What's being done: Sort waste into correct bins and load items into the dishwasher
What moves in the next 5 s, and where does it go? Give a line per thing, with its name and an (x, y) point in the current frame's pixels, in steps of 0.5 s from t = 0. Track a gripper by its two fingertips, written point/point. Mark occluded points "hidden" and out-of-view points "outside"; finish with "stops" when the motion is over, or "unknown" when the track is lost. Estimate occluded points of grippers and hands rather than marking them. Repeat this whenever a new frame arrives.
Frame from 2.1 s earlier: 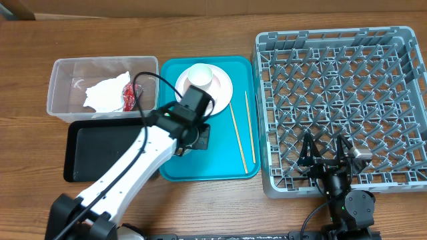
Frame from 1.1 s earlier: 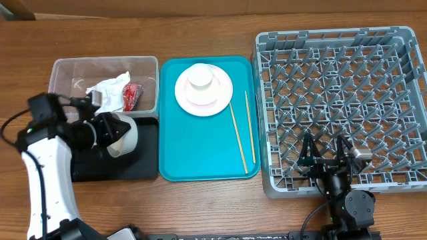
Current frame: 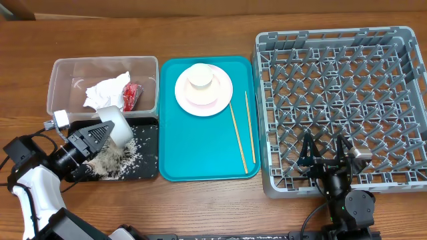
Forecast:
small grey bowl: (115, 125) (116, 123) (116, 122) (116, 122) (116, 122) (119, 123) (126, 126) (171, 121) (205, 133) hidden hidden
robot's left gripper: (112, 123)/(112, 123) (112, 121)/(112, 121) (110, 120)/(110, 120) (111, 120)/(111, 120) (111, 120)/(111, 120) (110, 120)/(110, 119) (119, 121)/(119, 121) (178, 119)/(178, 119) (221, 140)/(221, 140) (219, 141)/(219, 141) (215, 141)/(215, 141)

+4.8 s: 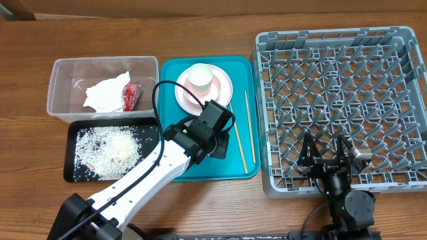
robot's left gripper: (215, 142)/(216, 142) (207, 140)/(221, 142) (197, 118)/(218, 120) (117, 112)/(151, 98) (110, 113)/(144, 97) stops
robot's right gripper: (307, 135)/(337, 136) (307, 135)/(337, 136) (307, 135)/(337, 136) (307, 135)/(337, 136) (307, 135)/(337, 136) (307, 135)/(337, 136) (307, 135)/(337, 136) (307, 135)/(337, 136) (298, 138)/(325, 136) (277, 156)/(297, 143) (301, 146)/(325, 142)

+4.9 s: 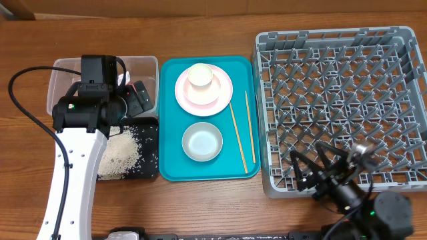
robot's right gripper: (298, 150)/(320, 143) (283, 124)/(313, 134) (219, 140)/(253, 132) (214, 135)/(229, 130) (237, 130)/(239, 130) (240, 137)/(240, 137) (229, 142)/(229, 142) (224, 144)/(224, 144) (221, 146)/(222, 146) (204, 149)/(206, 149) (217, 144)/(219, 144)

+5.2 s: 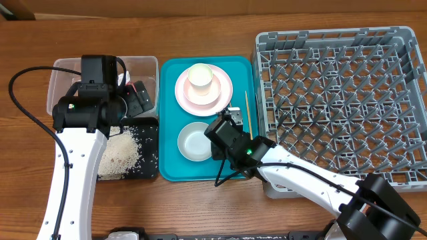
small grey bowl: (197, 141) (197, 141) (188, 144) (185, 145) stops
robot's right gripper: (221, 141)/(223, 141) (215, 144)/(218, 144) (203, 149)/(206, 148) (206, 144)/(210, 143) (228, 141)/(237, 139) (227, 139)/(236, 138) (229, 142)/(237, 140) (227, 141)/(240, 139) (224, 145)/(237, 142) (222, 148)/(234, 145) (224, 148)/(232, 147)

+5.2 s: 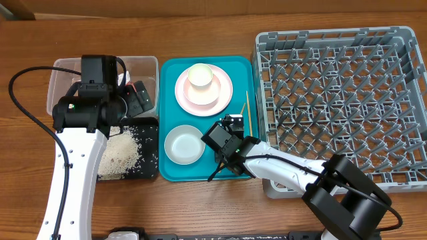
wooden chopstick: (232, 137) (232, 137) (232, 138) (232, 138) (232, 135) (241, 119) (272, 101) (294, 102) (288, 106) (279, 110) (278, 117)
robot's right gripper: (225, 148)/(232, 147) (229, 148)/(233, 148) (229, 147)/(233, 148) (229, 145)/(232, 146) (233, 146)/(234, 146) (234, 128)/(234, 128) (282, 111)/(282, 111) (295, 109)/(295, 109) (289, 116)/(289, 116) (278, 117)/(281, 117) (274, 118)/(283, 117)

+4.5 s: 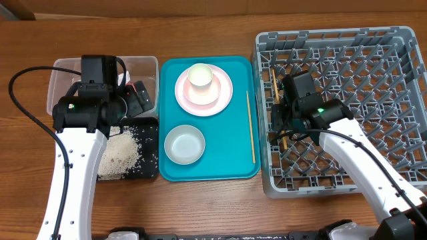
wooden chopstick: (279, 109) (278, 116) (277, 123) stops
robot's right gripper: (279, 117)/(280, 117) (274, 118)/(284, 117) (243, 115)/(249, 116) (221, 136)/(228, 135) (228, 136)/(236, 135) (234, 142)/(244, 141) (237, 141)/(249, 140) (239, 141)/(251, 140) (238, 141)/(251, 140) (236, 142)/(252, 141) (229, 143)/(251, 141)

